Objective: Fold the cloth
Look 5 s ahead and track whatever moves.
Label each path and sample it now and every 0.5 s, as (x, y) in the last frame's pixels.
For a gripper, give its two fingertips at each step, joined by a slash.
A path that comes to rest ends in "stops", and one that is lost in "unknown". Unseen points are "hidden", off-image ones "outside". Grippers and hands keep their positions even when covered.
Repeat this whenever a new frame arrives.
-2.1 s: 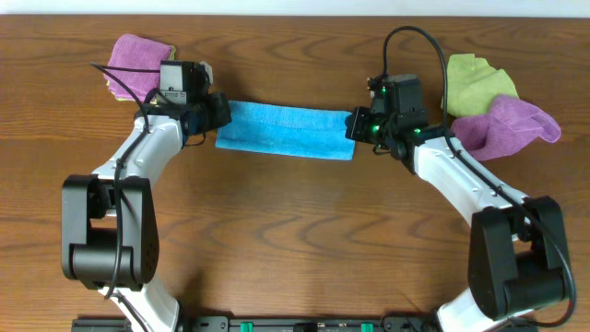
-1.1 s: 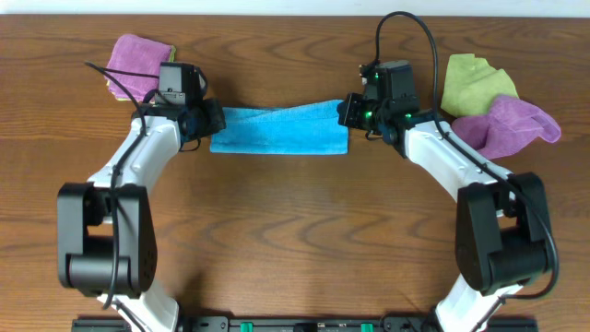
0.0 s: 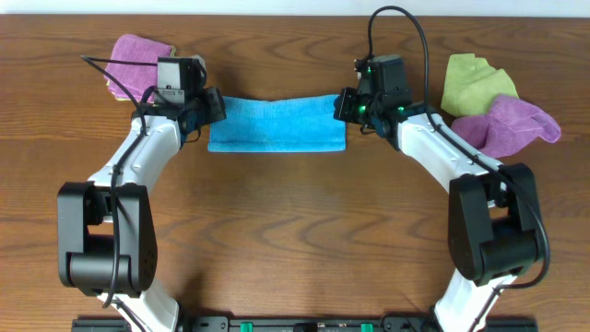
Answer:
blue cloth: (277, 125) (277, 130) (277, 131) (277, 131) (277, 131) (278, 131) (279, 134) (281, 146) (285, 162) (289, 170) (289, 170)
robot's left gripper: (217, 104)/(217, 104) (216, 122)/(217, 122) (202, 128)/(226, 122) (225, 116)/(226, 116) (232, 115)/(232, 115) (228, 114)/(228, 114) (228, 128)/(228, 128) (230, 149)/(231, 149) (238, 162)/(239, 162) (237, 172)/(238, 172) (236, 166)/(237, 166)
robot's right gripper: (337, 102)/(337, 102) (340, 119)/(340, 119) (330, 118)/(353, 124) (339, 112)/(339, 112) (323, 120)/(323, 120) (328, 120)/(328, 120) (330, 131)/(330, 131) (337, 150)/(337, 150) (344, 169)/(344, 169) (347, 168)/(347, 168) (374, 149)/(395, 150)

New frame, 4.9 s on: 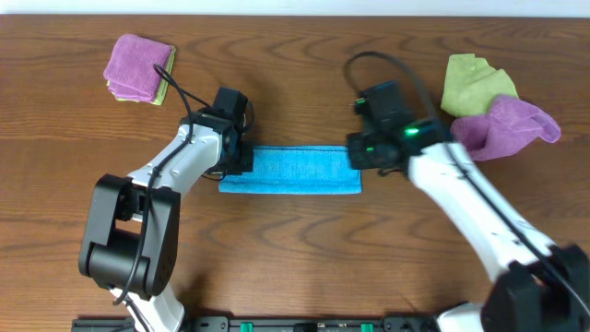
robot's left gripper: (237, 167)/(238, 167) (236, 165)/(237, 165) (236, 168)/(237, 168) (235, 168)/(236, 168) (235, 168)/(235, 168) (235, 168)/(235, 168) (234, 168)/(235, 168) (235, 168)/(235, 168) (237, 167)/(238, 167) (251, 169)/(252, 169) (269, 171)/(270, 171)
robot's right gripper: (358, 152)/(370, 151) (359, 179)/(382, 179) (350, 179)/(374, 177) (354, 168)/(374, 171) (349, 165)/(361, 170) (334, 169)/(347, 171) (345, 166)/(345, 166) (332, 157)/(332, 157) (312, 151)/(312, 151) (336, 150)/(336, 150) (354, 143)/(354, 143)

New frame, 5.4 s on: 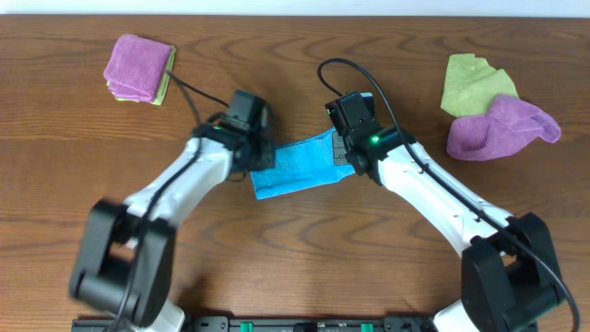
blue cloth: (301, 165) (290, 167) (284, 165) (278, 163) stops
robot's left gripper: (263, 157)/(264, 157) (176, 136)/(176, 136) (153, 140)/(154, 140) (155, 141)/(156, 141) (154, 141)/(156, 141) (154, 141)/(156, 141) (153, 142)/(157, 140) (154, 146)/(159, 143) (196, 191)/(219, 181) (214, 192)/(232, 177) (228, 185)/(245, 171)
robot's right gripper: (356, 142)/(356, 142) (321, 145)/(321, 145) (288, 160)/(288, 160) (276, 163)/(276, 163) (272, 174)/(272, 174) (266, 173)/(268, 172) (233, 200)/(258, 183) (246, 162)/(273, 145) (344, 128)/(383, 112) (356, 132)/(396, 117) (356, 134)/(395, 119)

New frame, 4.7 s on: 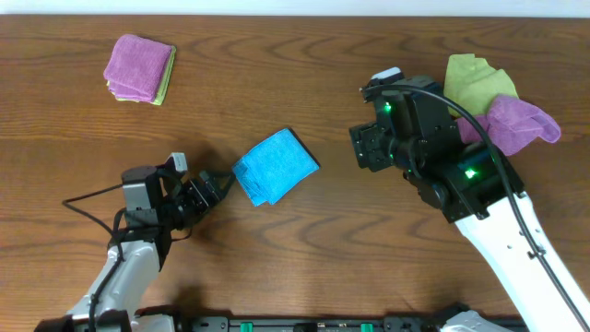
blue cloth: (275, 166) (275, 166) (275, 166) (293, 155) (309, 148) (309, 148) (309, 148) (307, 149) (287, 144) (231, 95) (175, 46)
robot's left gripper: (217, 191)/(234, 175) (230, 190)/(246, 174) (243, 191)/(261, 175) (263, 172)/(271, 165) (274, 163)/(287, 152) (275, 164)/(288, 153) (275, 164)/(288, 153) (275, 164)/(289, 153) (283, 166)/(284, 164) (276, 136)/(277, 136) (165, 48)/(166, 47)
robot's right gripper: (356, 132)/(396, 117) (357, 137)/(396, 122) (357, 136)/(396, 122) (358, 140)/(397, 125) (373, 134)/(394, 128) (347, 134)/(347, 134) (344, 133)/(344, 133) (332, 138)/(332, 138) (322, 146)/(322, 146) (344, 113)/(344, 113) (368, 91)/(368, 91)

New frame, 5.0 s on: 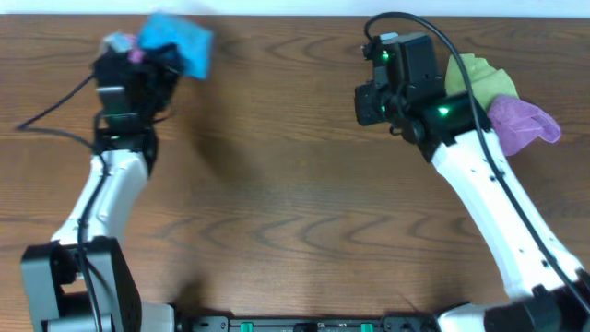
blue cloth: (175, 46) (126, 42) (121, 39) (131, 38) (134, 49) (135, 58) (135, 62) (134, 64) stops
robot's left gripper: (165, 48)/(166, 47) (121, 46)/(121, 45) (123, 26)/(123, 25) (131, 39)/(131, 39) (132, 52)/(133, 51) (132, 70)/(134, 59) (121, 90)/(123, 55) (112, 114)/(117, 78) (71, 120)/(101, 88) (139, 90)/(182, 87) (211, 93)/(253, 105)
robot's right gripper: (368, 91)/(368, 91) (375, 110)/(375, 110) (372, 117)/(372, 117) (369, 114)/(369, 114) (368, 111)/(368, 111) (364, 113)/(364, 113) (363, 110)/(363, 110) (363, 110)/(363, 110) (368, 121)/(394, 116) (435, 161)/(506, 156) (439, 162)/(510, 157)

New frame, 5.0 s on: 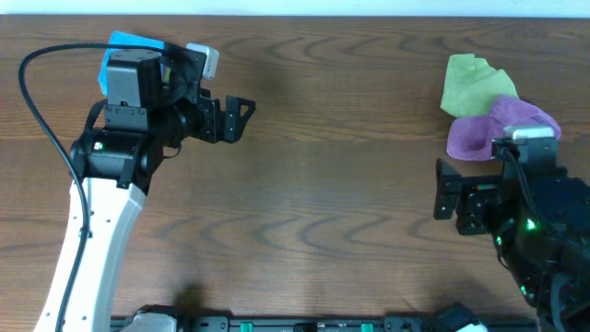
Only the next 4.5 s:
robot's left gripper: (211, 93)/(253, 105) (166, 74)/(215, 92) (93, 116)/(151, 127) (117, 175)/(170, 177) (120, 187)/(172, 185) (122, 191)/(173, 188) stops
robot's right gripper: (439, 162)/(510, 157) (439, 162)/(511, 157) (440, 162)/(511, 157) (440, 162)/(511, 157) (440, 162)/(511, 157) (440, 162)/(511, 157) (440, 162)/(511, 157) (440, 162)/(511, 157) (440, 162)/(511, 157) (458, 157)/(532, 153)

